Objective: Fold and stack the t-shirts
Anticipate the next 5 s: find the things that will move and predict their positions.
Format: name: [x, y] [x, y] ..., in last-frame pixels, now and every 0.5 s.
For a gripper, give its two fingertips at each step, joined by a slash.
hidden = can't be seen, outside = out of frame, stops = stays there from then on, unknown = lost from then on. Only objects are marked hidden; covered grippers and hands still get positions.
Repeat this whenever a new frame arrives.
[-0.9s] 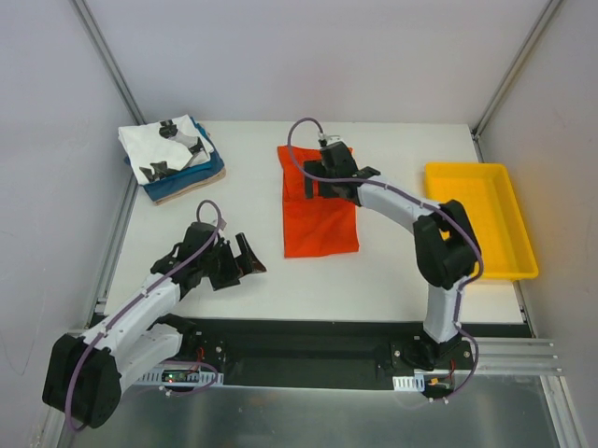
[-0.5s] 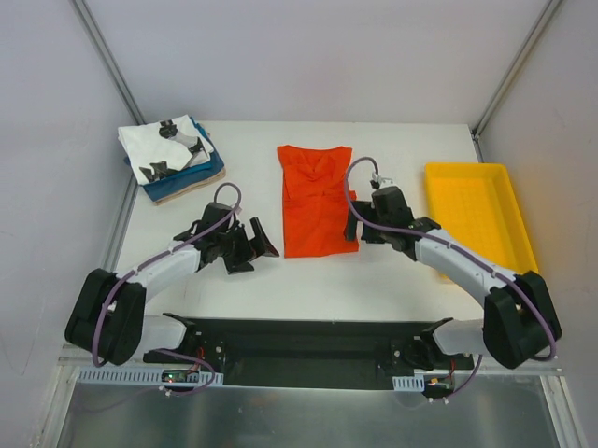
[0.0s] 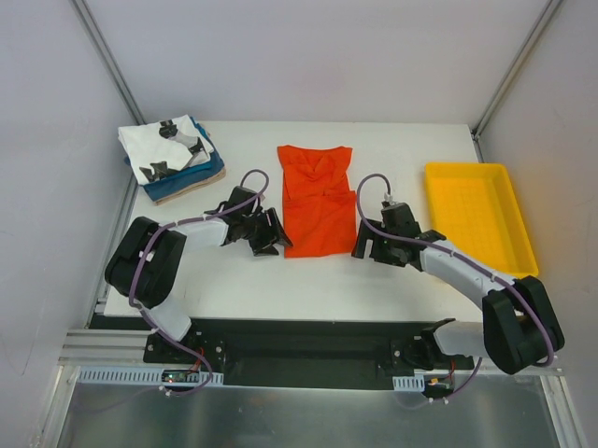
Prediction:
orange t-shirt: [318, 201] [318, 202] [317, 202] [315, 205] [312, 223] [311, 246] [311, 244] [312, 239] [311, 237] [310, 230] [310, 225]
robot's left gripper: [279, 251]/[292, 244] [288, 254]/[291, 253] [289, 254]/[289, 254] [288, 255]/[289, 255] [278, 289]/[279, 289] [272, 296]/[272, 296] [275, 265]/[275, 265] [266, 241]/[266, 241] [265, 221]/[266, 221] [267, 204]/[268, 204] [250, 203]/[276, 191]
robot's right gripper: [353, 253]/[381, 259] [351, 253]/[377, 262] [348, 246]/[364, 253] [352, 251]/[352, 251] [351, 289]/[351, 289] [357, 297]/[357, 297] [366, 258]/[366, 258] [356, 232]/[357, 232] [354, 215]/[354, 216] [348, 200]/[348, 200] [335, 188]/[359, 198]

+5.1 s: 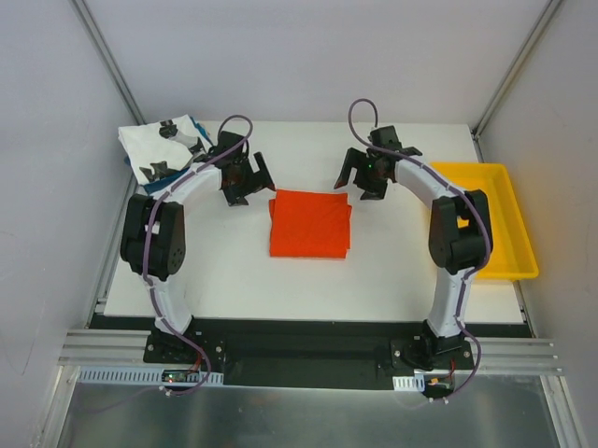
orange t-shirt: [310, 224] [310, 224] [310, 224] [292, 211] [269, 195] [246, 178] [214, 155] [190, 137] [168, 135] [168, 145] [168, 146]
robot's left gripper: [249, 202]/[275, 188] [254, 222]/[280, 210] [259, 228]/[286, 218] [285, 218]/[292, 217] [273, 209]/[274, 209] [228, 163]/[229, 163] [196, 126]/[197, 126] [173, 115]/[174, 115] [142, 118]/[143, 117] [120, 124]/[151, 116] [131, 143]/[161, 131]
robot's right gripper: [336, 187]/[361, 197] [342, 232]/[370, 235] [378, 245]/[407, 251] [385, 252]/[416, 258] [390, 253]/[422, 259] [396, 254]/[429, 261] [393, 256]/[426, 262] stops

